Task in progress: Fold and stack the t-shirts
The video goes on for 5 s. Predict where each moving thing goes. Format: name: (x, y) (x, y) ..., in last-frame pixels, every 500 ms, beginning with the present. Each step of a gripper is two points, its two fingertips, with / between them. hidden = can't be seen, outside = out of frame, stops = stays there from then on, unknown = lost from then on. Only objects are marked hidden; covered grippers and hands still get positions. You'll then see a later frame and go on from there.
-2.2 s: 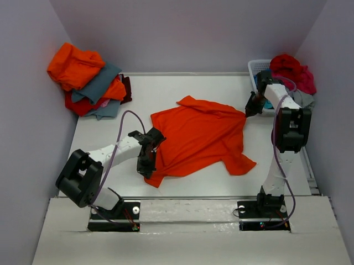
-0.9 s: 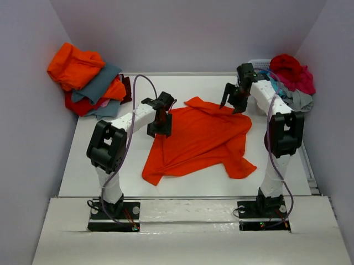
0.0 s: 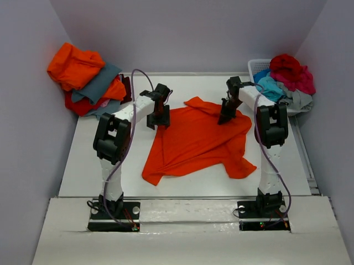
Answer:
robot's left gripper: (155, 129)/(166, 128) (153, 128)/(162, 127) (164, 128)/(165, 128) (156, 130)/(156, 130) (148, 131)/(148, 131) (145, 131)/(145, 131) (145, 132)/(145, 132) (143, 132)/(144, 131) (143, 133)/(143, 133) (139, 135)/(139, 135) (136, 137)/(136, 137)
robot's right gripper: (218, 123)/(219, 124) (219, 124)/(220, 124) (219, 123)/(220, 124) (220, 123)/(221, 124) (222, 123)/(222, 123) (226, 123)/(226, 123) (231, 119)/(231, 119) (234, 119)/(234, 119) stops

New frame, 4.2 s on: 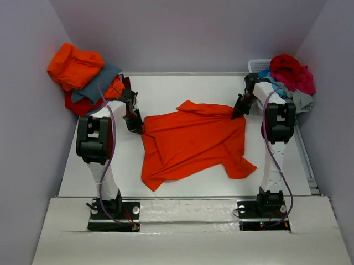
robot's left gripper: (142, 133)/(142, 133) (137, 135)/(137, 135) (135, 140)/(135, 140) (134, 140)/(134, 140) (135, 148)/(138, 146) (131, 131)/(140, 127) (133, 130)/(141, 126) (133, 134)/(141, 130) (133, 138)/(141, 134) (137, 137)/(138, 136) (129, 131)/(129, 131)
robot's right gripper: (234, 119)/(234, 119) (234, 120)/(234, 120) (236, 121)/(236, 121) (236, 122)/(236, 122) (238, 125)/(238, 125) (237, 125)/(239, 126) (228, 114)/(233, 117) (215, 112)/(220, 114) (212, 115)/(216, 116) (214, 113)/(214, 113) (215, 113)/(215, 113)

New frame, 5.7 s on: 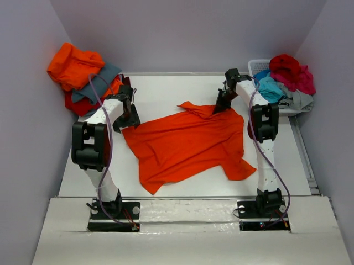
robot's left gripper: (121, 132)/(135, 128) (133, 130)/(147, 127) (145, 137)/(158, 135) (146, 144)/(159, 143) (146, 147)/(159, 146) (146, 147)/(159, 146) (145, 149)/(158, 148) (144, 151)/(157, 150) (143, 154)/(156, 153) (142, 154)/(156, 153) (141, 137)/(156, 134)
robot's right gripper: (215, 114)/(215, 114) (215, 114)/(215, 114) (218, 111)/(218, 111) (224, 109)/(224, 109) (229, 109)/(229, 109) (222, 97)/(231, 103) (219, 102)/(219, 103) (219, 104)/(219, 105) (223, 103)/(223, 103) (226, 105)/(226, 105) (228, 107)/(228, 107)

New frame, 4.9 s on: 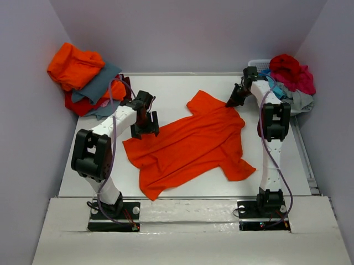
robot's left gripper: (142, 138)/(156, 136) (133, 146)/(148, 141) (125, 147)/(139, 139) (120, 147)/(132, 137) (122, 146)/(132, 136) (131, 142)/(136, 136) (133, 142)/(133, 142) (131, 145)/(131, 145) stops
robot's right gripper: (228, 106)/(228, 107) (230, 112)/(230, 112) (230, 112)/(231, 112) (230, 112)/(231, 112) (231, 112)/(231, 112) (230, 111)/(231, 111) (222, 100)/(228, 105) (215, 91)/(221, 98) (200, 96)/(205, 103) (198, 104)/(200, 106) (200, 105)/(200, 105)

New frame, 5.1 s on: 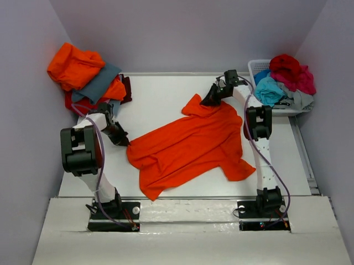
orange t-shirt: (190, 145) (186, 141) (185, 135) (184, 129) (184, 131) (183, 132) (183, 131) (185, 132) (185, 133) (185, 134) (186, 139)
robot's left gripper: (130, 145)/(130, 145) (130, 123)/(130, 123) (129, 101)/(129, 101) (129, 96)/(129, 96) (129, 98)/(129, 98) (126, 98)/(126, 98) (126, 99)/(126, 99) (130, 102)/(130, 102) (131, 101)/(131, 101) (132, 105)/(132, 105) (133, 115)/(133, 115)
robot's right gripper: (201, 105)/(201, 105) (219, 96)/(219, 96) (229, 89)/(229, 89) (233, 82)/(233, 82) (234, 82)/(234, 82) (233, 89)/(233, 89) (234, 87)/(234, 87) (236, 84)/(236, 84) (233, 89)/(233, 89) (234, 89)/(234, 89) (235, 96)/(235, 96)

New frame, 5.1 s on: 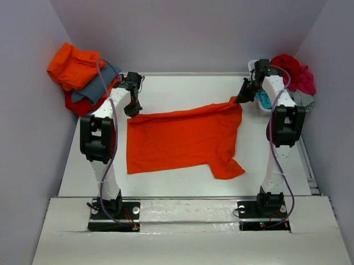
robot's left gripper: (132, 116)/(132, 116) (133, 124)/(133, 124) (133, 130)/(139, 127) (135, 133)/(145, 130) (138, 121)/(147, 117) (137, 126)/(145, 122) (136, 130)/(144, 125) (133, 117)/(140, 113) (138, 109)/(146, 107) (131, 104)/(140, 102) (132, 126)/(142, 124)
robot's right gripper: (234, 102)/(234, 102) (231, 106)/(231, 106) (230, 115)/(233, 116) (227, 114)/(237, 119) (226, 103)/(234, 107) (223, 104)/(227, 107) (223, 107)/(225, 108) (226, 109)/(227, 109) (232, 111)/(232, 111) (234, 113)/(234, 113) (235, 115)/(235, 115)

